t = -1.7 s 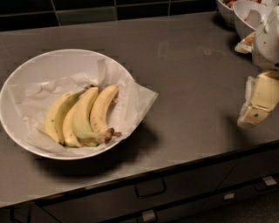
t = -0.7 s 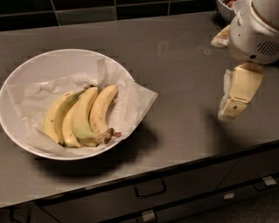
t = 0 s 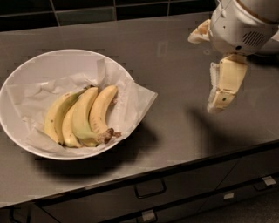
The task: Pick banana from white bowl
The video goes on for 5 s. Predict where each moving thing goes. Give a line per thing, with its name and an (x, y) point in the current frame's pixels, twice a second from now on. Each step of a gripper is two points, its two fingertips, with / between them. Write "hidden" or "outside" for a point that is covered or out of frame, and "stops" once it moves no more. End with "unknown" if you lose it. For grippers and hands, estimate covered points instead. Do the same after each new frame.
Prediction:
robot gripper: (189, 40)/(211, 111) (165, 42)/(201, 106) (145, 41)/(192, 102) (127, 39)/(184, 99) (109, 37)/(176, 96) (75, 38)/(149, 91) (65, 42)/(140, 90) (56, 49)/(131, 92) (54, 58)/(127, 98) (50, 72)/(122, 108) (49, 82)/(117, 114)

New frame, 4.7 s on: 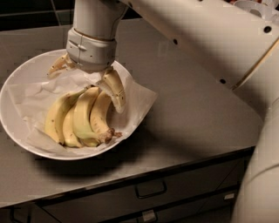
robot gripper: (48, 77)/(120, 112) (50, 84)/(116, 115) (52, 91)/(112, 118) (54, 97)/(107, 120) (58, 100)/(104, 120) (60, 102)/(98, 119) (61, 103)/(93, 118) (60, 103)/(90, 117) (60, 103)/(87, 115) (64, 105)/(88, 117) (69, 105)/(95, 120)

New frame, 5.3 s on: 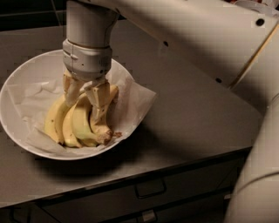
robot gripper: (70, 106)/(96, 121) (69, 106)/(95, 121) (69, 106)/(92, 119) (69, 106)/(89, 116) stops

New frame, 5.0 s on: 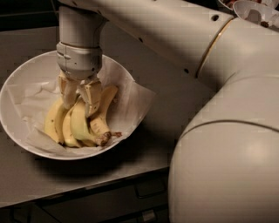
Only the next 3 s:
greenish-yellow banana: (82, 119) (82, 119) (79, 121) (75, 122) (73, 122) (75, 122) (80, 121)
robot gripper: (68, 109)/(88, 118) (67, 108)/(88, 117) (67, 108)/(85, 116) (68, 108)/(83, 114) (67, 107)/(82, 114) (72, 101)/(87, 112) (79, 96)/(95, 110)

